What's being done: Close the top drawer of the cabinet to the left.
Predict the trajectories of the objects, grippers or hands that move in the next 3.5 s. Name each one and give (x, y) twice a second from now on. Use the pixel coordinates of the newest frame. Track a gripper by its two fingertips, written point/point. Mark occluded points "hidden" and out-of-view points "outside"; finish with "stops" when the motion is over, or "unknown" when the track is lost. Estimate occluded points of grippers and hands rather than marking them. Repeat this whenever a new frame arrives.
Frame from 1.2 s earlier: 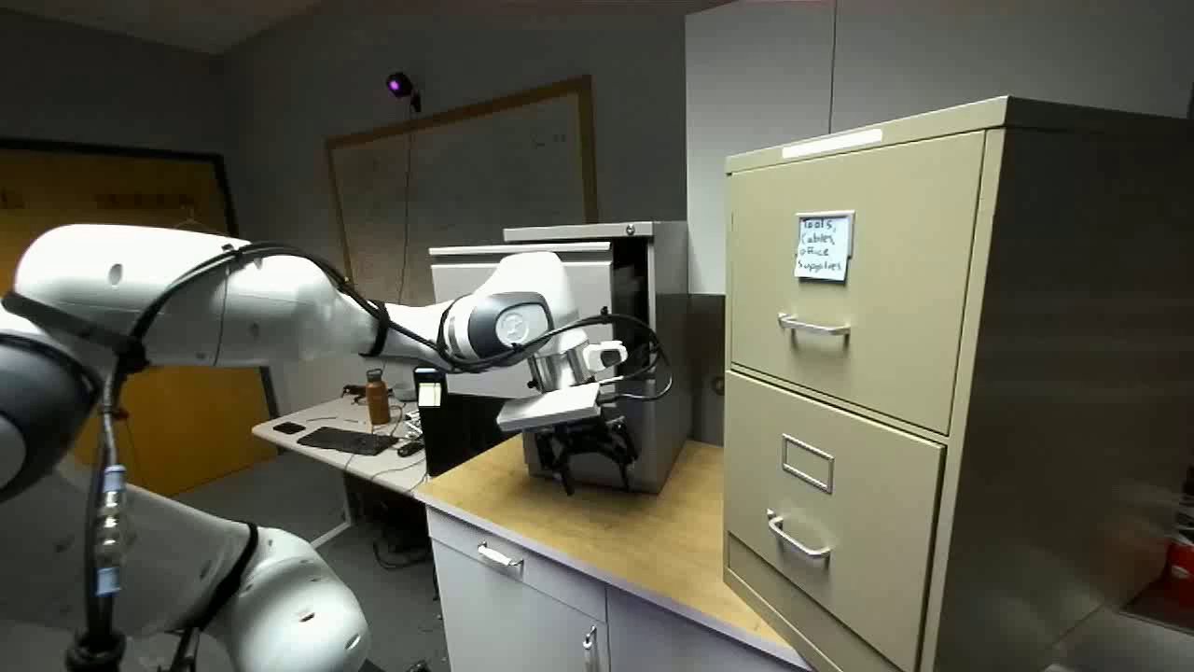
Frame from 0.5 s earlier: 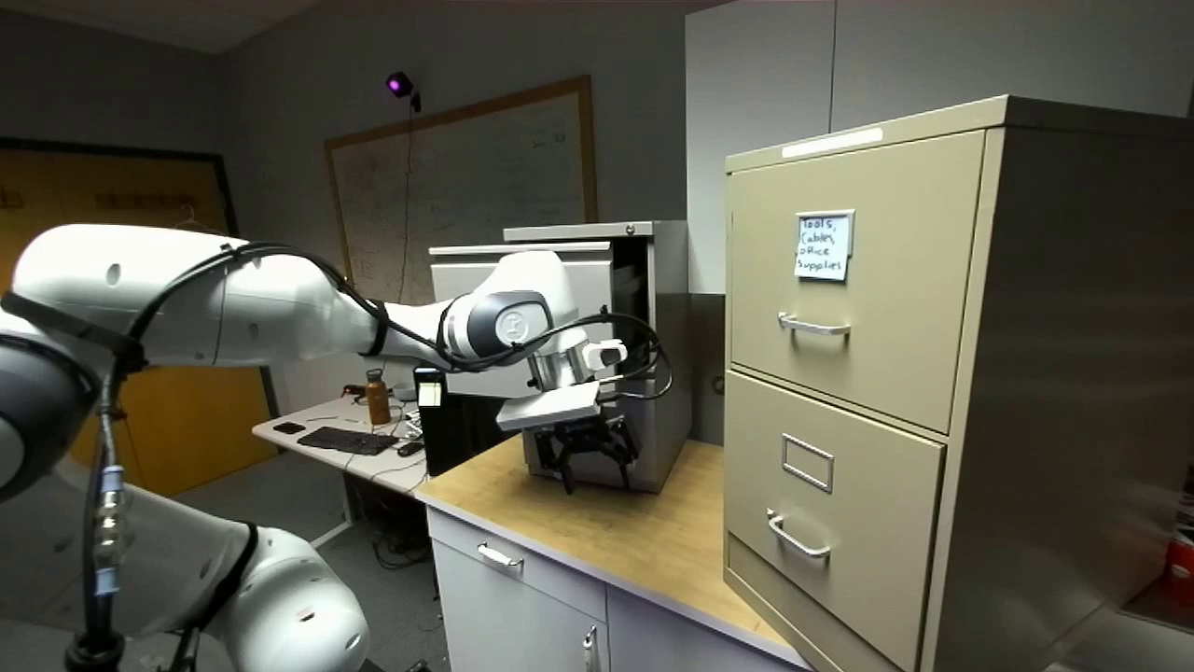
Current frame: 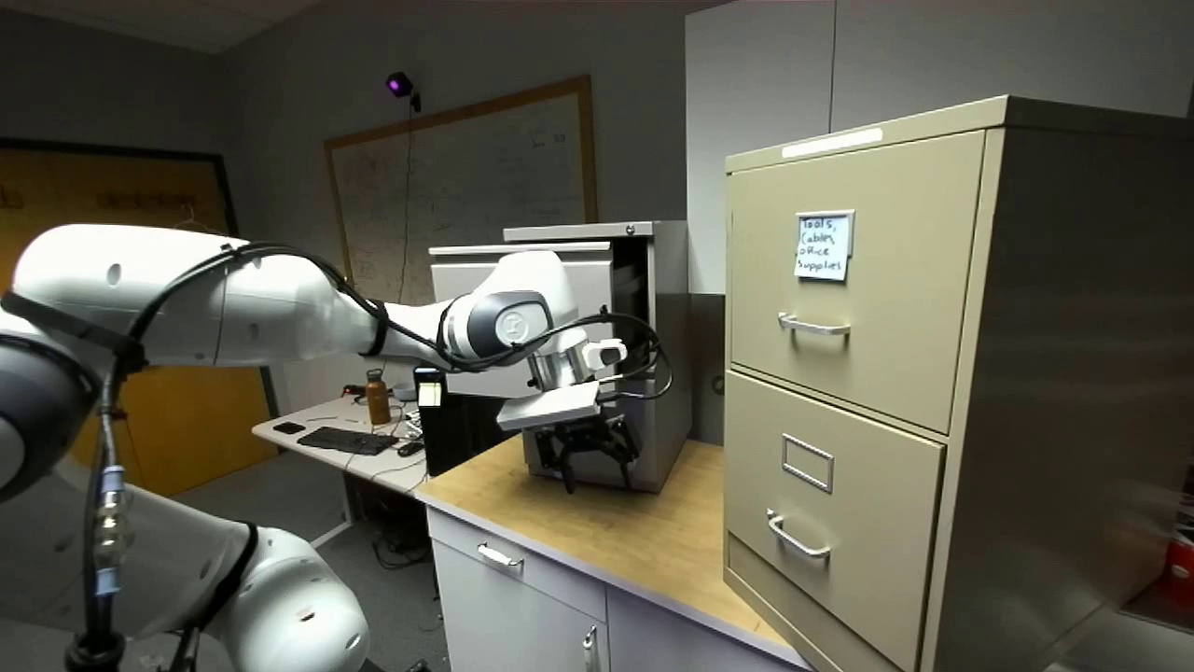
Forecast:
grey metal cabinet drawer: (541, 321) (541, 321) (541, 321) (541, 321) (541, 321) (541, 321) (553, 316) (568, 310)
gripper: (630, 484)/(576, 490) (627, 448)/(576, 459) (604, 383)/(569, 396) (570, 350)/(563, 353) (548, 329)/(545, 331) (541, 314)/(538, 315) (554, 307)/(552, 308) (571, 301)/(569, 302)

